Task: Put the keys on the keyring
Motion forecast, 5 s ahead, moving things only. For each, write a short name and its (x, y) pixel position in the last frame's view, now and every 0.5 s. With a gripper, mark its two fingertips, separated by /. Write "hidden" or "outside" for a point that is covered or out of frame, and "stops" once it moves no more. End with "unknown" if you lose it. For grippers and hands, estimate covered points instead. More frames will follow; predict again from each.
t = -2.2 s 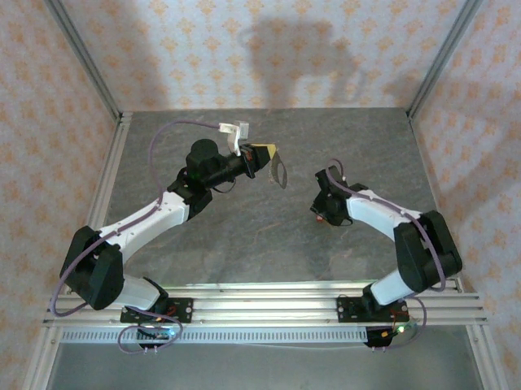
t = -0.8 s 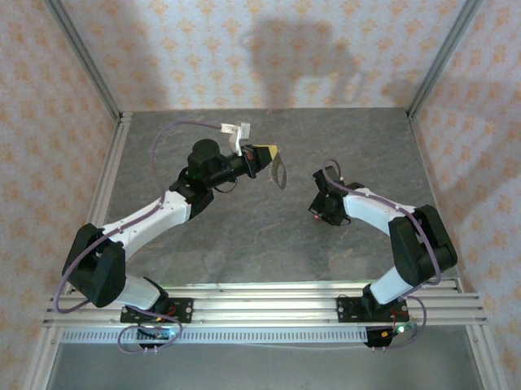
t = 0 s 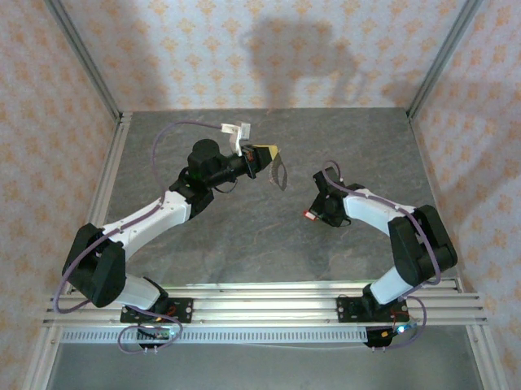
keyring with oval metal plate: (278, 171) (278, 171) (278, 171) (281, 162) (287, 159) (290, 161) (289, 163) (287, 161) stops
key with red tag: (311, 215) (311, 197) (311, 179) (307, 160) (310, 149) (313, 143) (317, 143) (315, 141) (308, 141) (300, 143) (298, 142)
robot's left gripper: (276, 148)/(276, 148) (276, 148)/(276, 148) (276, 148)/(276, 148) (277, 140)/(277, 140) (284, 135)/(284, 135) (288, 138)/(288, 138) (288, 140)/(288, 140) (289, 136)/(289, 136) stops
robot's right gripper: (322, 214)/(322, 214) (320, 214)/(320, 214) (317, 172)/(317, 172) (312, 146)/(312, 146) (312, 139)/(312, 139) (320, 131)/(320, 131) (324, 132)/(324, 132) (322, 131)/(322, 131) (309, 131)/(309, 131) (306, 131)/(306, 131) (303, 132)/(303, 132)

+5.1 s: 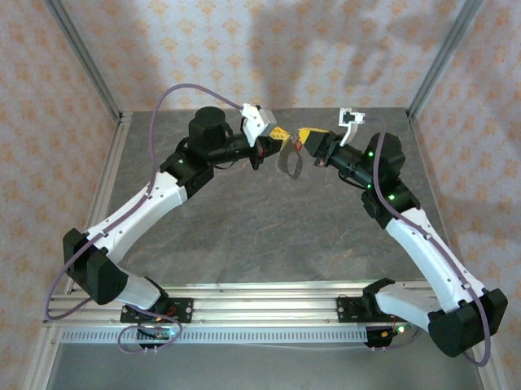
keyring with oval metal plate: (290, 158) (288, 158) (287, 158) (287, 157) (287, 154) (287, 151) (289, 144) (284, 141) stops
key with red tag: (298, 141) (296, 141) (292, 139) (294, 142) (291, 141) (293, 141) (303, 135) (291, 127) (287, 128) stops
robot's left gripper: (288, 135)/(288, 135) (288, 135)/(288, 135) (288, 134)/(288, 134) (288, 133)/(288, 133) (287, 131)/(287, 131) (287, 128)/(287, 128) (287, 118)/(287, 118) (280, 113)/(280, 113) (281, 116)/(281, 116) stops
robot's right gripper: (302, 131)/(302, 131) (301, 128)/(301, 128) (298, 129)/(298, 129) (299, 130)/(299, 130) (298, 132)/(298, 132) (296, 130)/(296, 130) (307, 129)/(312, 130) (312, 116)/(318, 120) (306, 108)/(309, 114) (292, 114)/(296, 117) (292, 121)/(292, 122)

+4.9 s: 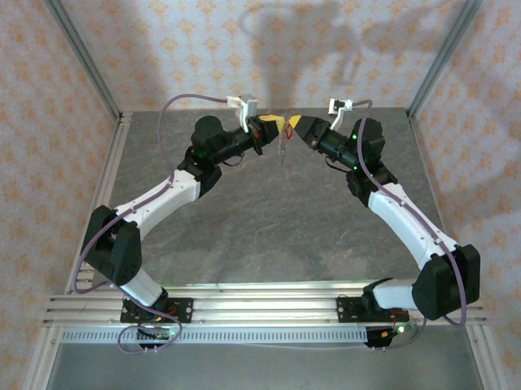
keyring with oval metal plate: (282, 141) (283, 141) (282, 139) (282, 136) (285, 133) (285, 130) (287, 129) (287, 127) (287, 129) (288, 132) (287, 134)
key with red tag: (289, 131) (288, 132) (287, 134) (289, 133) (291, 128) (293, 124) (294, 121) (293, 120) (295, 122) (298, 125) (298, 127)
robot's left gripper: (282, 118)/(282, 118) (282, 118)/(282, 118) (281, 116)/(281, 116) (281, 115)/(281, 115) (281, 110)/(281, 110) (284, 107)/(284, 107) (285, 103)/(285, 103) (285, 102)/(285, 102) (284, 101)/(284, 101) (268, 97)/(274, 96) (265, 79)/(272, 82)
robot's right gripper: (291, 120)/(293, 121) (292, 123)/(292, 123) (288, 125)/(288, 125) (290, 130)/(292, 132) (304, 125)/(307, 129) (303, 102)/(305, 106) (291, 102)/(292, 105) (290, 104)/(291, 105) (291, 104)/(291, 104) (296, 109)/(296, 109) (294, 113)/(294, 113)

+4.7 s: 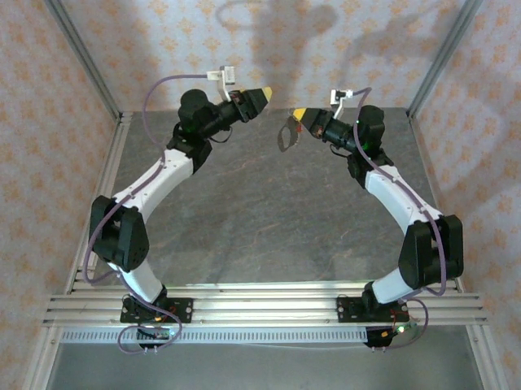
keyring with oval metal plate: (288, 132) (286, 136) (285, 139) (280, 143) (280, 142) (283, 142) (289, 142) (292, 137) (289, 132) stops
robot's left gripper: (262, 89)/(269, 89) (272, 87)/(277, 90) (277, 110)/(279, 112) (284, 119)/(286, 121) (286, 119)/(288, 121) (288, 119)/(288, 119) (291, 122)/(291, 122) (287, 111)/(287, 111) stops
robot's right gripper: (296, 113)/(296, 113) (293, 118)/(293, 118) (292, 122)/(292, 122) (292, 121)/(292, 121) (292, 121)/(292, 121) (292, 120)/(292, 120) (295, 121)/(297, 123) (303, 118)/(305, 120) (303, 110)/(304, 112) (296, 110)/(297, 112) (297, 116)/(297, 116)

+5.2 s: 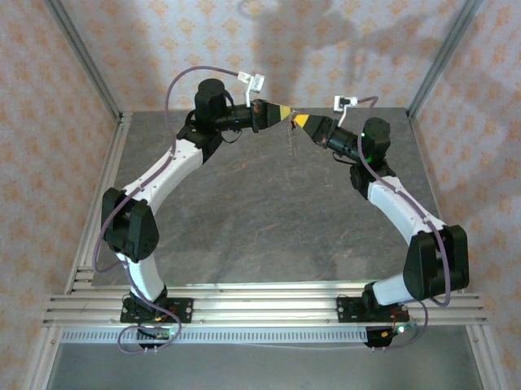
keyring with oval metal plate: (291, 133) (278, 128) (276, 124) (278, 116) (286, 124) (284, 124) (285, 122) (285, 114) (284, 115) (280, 121) (284, 129)
key with red tag: (293, 123) (287, 115) (287, 116) (287, 111) (290, 112) (294, 113) (293, 114) (292, 113) (289, 113) (288, 113) (293, 117)
robot's left gripper: (287, 108)/(287, 108) (287, 104)/(287, 104) (287, 104)/(287, 104) (282, 93)/(282, 93) (287, 95)/(287, 95) (288, 95)/(288, 95) (288, 94)/(288, 94) (288, 95)/(288, 95) (287, 94)/(287, 94) (281, 92)/(286, 92) (268, 85)/(275, 85)
robot's right gripper: (297, 119)/(297, 119) (290, 119)/(290, 119) (288, 122)/(288, 122) (307, 125)/(309, 127) (306, 98)/(308, 101) (295, 94)/(296, 97) (293, 95)/(293, 97) (292, 95)/(292, 96) (292, 94)/(292, 94) (292, 96)/(292, 96) (300, 99)/(300, 99)

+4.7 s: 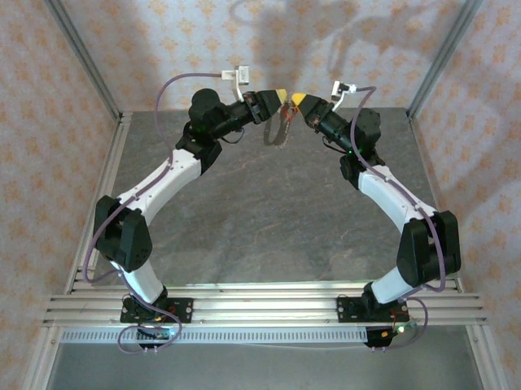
keyring with oval metal plate: (278, 125) (287, 132) (286, 128) (280, 132) (282, 134) (286, 133) (290, 131) (293, 128) stops
key with red tag: (289, 114) (296, 119) (296, 121) (296, 123) (297, 123) (301, 122) (302, 120) (299, 118) stops
robot's left gripper: (278, 91)/(284, 91) (274, 77)/(280, 79) (284, 95)/(288, 98) (284, 102)/(288, 104) (289, 106)/(291, 108) (290, 110)/(290, 110) (291, 113)/(291, 113) (292, 104)/(292, 104) stops
robot's right gripper: (294, 97)/(294, 97) (299, 102)/(299, 102) (296, 106)/(296, 106) (295, 107)/(295, 107) (295, 107)/(295, 107) (295, 107)/(295, 107) (300, 111)/(301, 112) (302, 109)/(303, 112) (302, 106)/(302, 109) stops

